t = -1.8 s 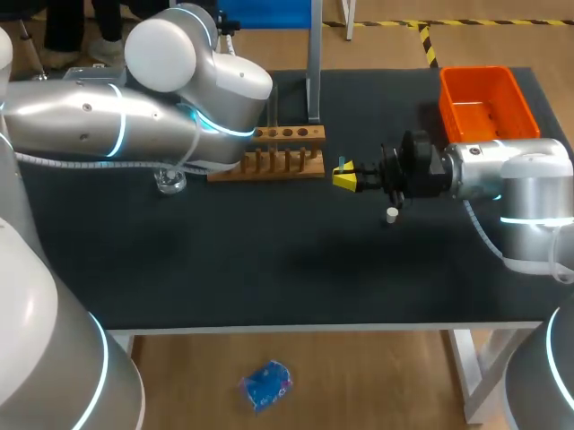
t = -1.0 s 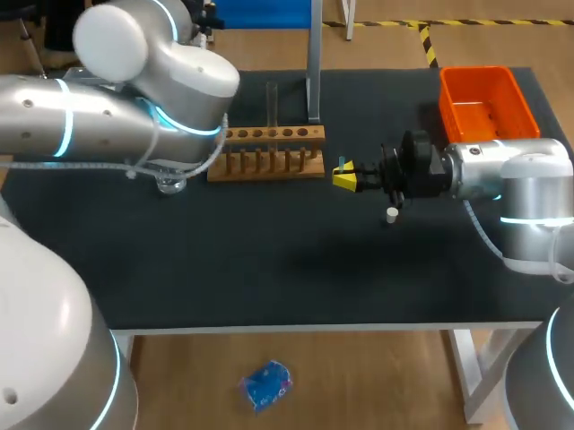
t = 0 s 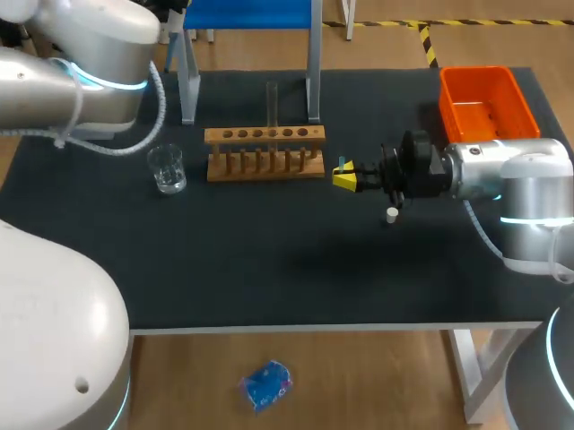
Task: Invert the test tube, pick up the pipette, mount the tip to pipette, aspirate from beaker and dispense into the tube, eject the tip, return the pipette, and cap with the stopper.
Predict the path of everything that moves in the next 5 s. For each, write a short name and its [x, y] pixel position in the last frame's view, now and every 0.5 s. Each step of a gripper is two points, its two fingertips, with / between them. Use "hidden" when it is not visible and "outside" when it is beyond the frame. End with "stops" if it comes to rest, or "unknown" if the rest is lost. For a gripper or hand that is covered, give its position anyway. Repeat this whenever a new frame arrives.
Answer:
white and blue pipette: [176, 15] [165, 14] [155, 13] [172, 23] [203, 48] [220, 64] [238, 79] [258, 94] [276, 92] [279, 73] [278, 68]
robot's left gripper: outside outside outside/[164, 0] [181, 5]/[183, 14] [210, 31]/[213, 40] [237, 54]/[241, 64] [238, 56]/[242, 65] [267, 78]/[271, 88] [284, 75]/[288, 84] [287, 53]/[291, 61] [285, 50]/[290, 58]

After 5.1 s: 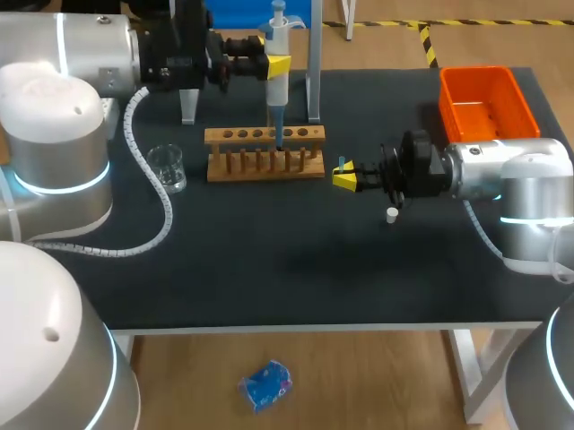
translucent blue pipette tip: [341, 170] [319, 166] [296, 164] [284, 161] [282, 161] [280, 160] [280, 158] [281, 156] [282, 153] stops
robot's right gripper: [330, 178]/[330, 176] [308, 174]/[307, 172] [285, 170]/[285, 167] [274, 168]/[274, 166] [272, 168]/[271, 166] [270, 167]/[270, 165] [271, 165]/[270, 162] [271, 163]/[271, 161] [272, 161]/[271, 158] stops

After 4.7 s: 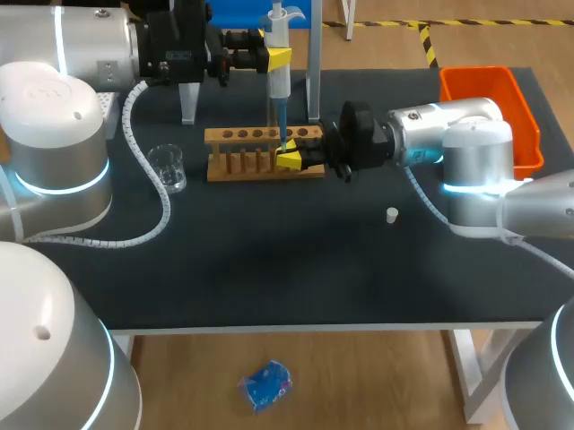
white and blue pipette: [279, 61] [279, 63] [278, 65] [278, 67] [278, 67] [278, 67] [262, 68] [223, 72] [197, 73] [188, 72] [174, 72]
translucent blue pipette tip: [283, 150] [283, 151] [282, 153] [282, 155] [282, 155] [282, 155] [266, 155] [227, 154] [202, 152] [195, 150] [183, 146]
robot's left gripper: [285, 44]/[290, 52] [285, 45]/[290, 53] [285, 43]/[290, 52] [285, 49]/[289, 58] [285, 49]/[289, 58] [285, 49]/[289, 58] [285, 50]/[289, 59] [242, 60]/[245, 70] [203, 56]/[205, 65] [205, 52]/[206, 63] [189, 49]/[188, 60]
robot's right gripper: [273, 158]/[273, 156] [274, 156]/[273, 154] [275, 155]/[275, 153] [275, 167]/[276, 137] [298, 186]/[297, 148] [308, 213]/[306, 174] stops

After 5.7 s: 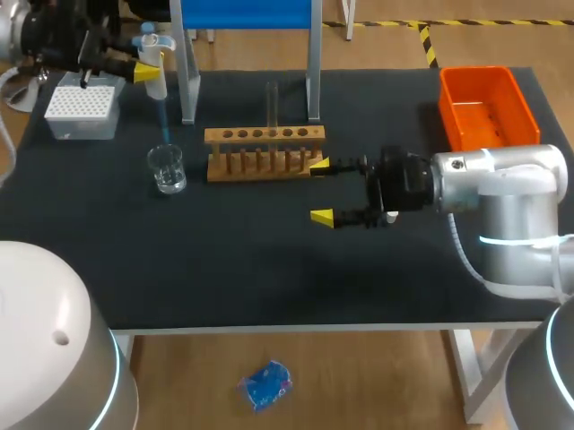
white and blue pipette: [154, 72] [156, 84] [157, 92] [158, 94] [158, 94] [158, 94] [158, 94] [158, 94] [159, 94] [161, 94] [160, 99]
translucent blue pipette tip: [167, 140] [169, 151] [170, 158] [170, 159] stops
robot's left gripper: [163, 59]/[160, 70] [164, 75]/[161, 85] [166, 83]/[163, 93] [166, 83]/[164, 93] [166, 83]/[164, 92] [166, 82]/[164, 92] [166, 82]/[164, 92] [166, 82]/[164, 92] [166, 82]/[164, 92] [169, 80]/[167, 90] [165, 87]/[163, 97]
robot's right gripper: [308, 213]/[306, 174] [308, 213]/[306, 174] [308, 213]/[306, 174] [307, 216]/[306, 178] [266, 221]/[268, 182] [226, 212]/[234, 177] [200, 211]/[210, 178] stops

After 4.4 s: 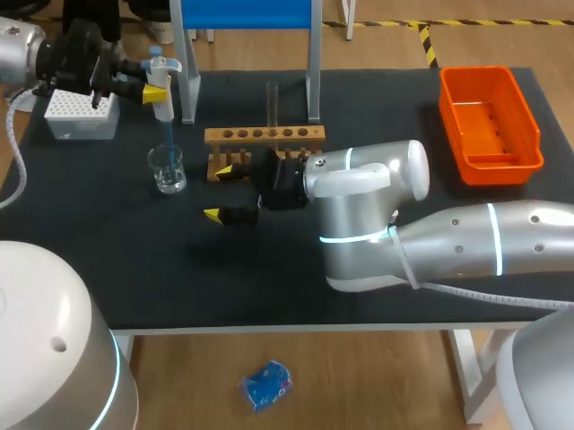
white and blue pipette: [161, 93] [160, 98] [159, 102] [159, 105] stops
robot's left gripper: [170, 81]/[168, 91] [165, 86]/[163, 96] [166, 91]/[164, 100] stops
robot's right gripper: [203, 213]/[213, 180] [203, 213]/[213, 180] [203, 213]/[213, 180] [203, 213]/[213, 180] [203, 213]/[213, 180] [203, 211]/[213, 177] [206, 171]/[216, 134] [211, 106]/[221, 68] [210, 94]/[214, 57] [211, 97]/[207, 62] [196, 87]/[193, 51]

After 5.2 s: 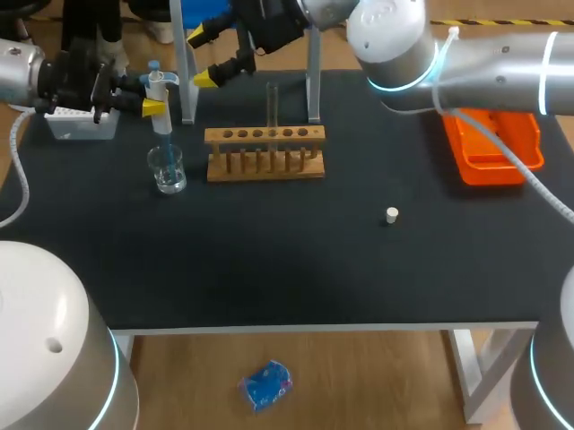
robot's right gripper: [189, 81]/[185, 48] [177, 60]/[176, 54] [157, 55]/[157, 55] [148, 56]/[148, 56] [146, 62]/[146, 62] [147, 69]/[147, 69] [148, 77]/[148, 77] [150, 83]/[150, 83] [147, 70]/[147, 70] [151, 53]/[151, 53] [167, 48]/[164, 37]

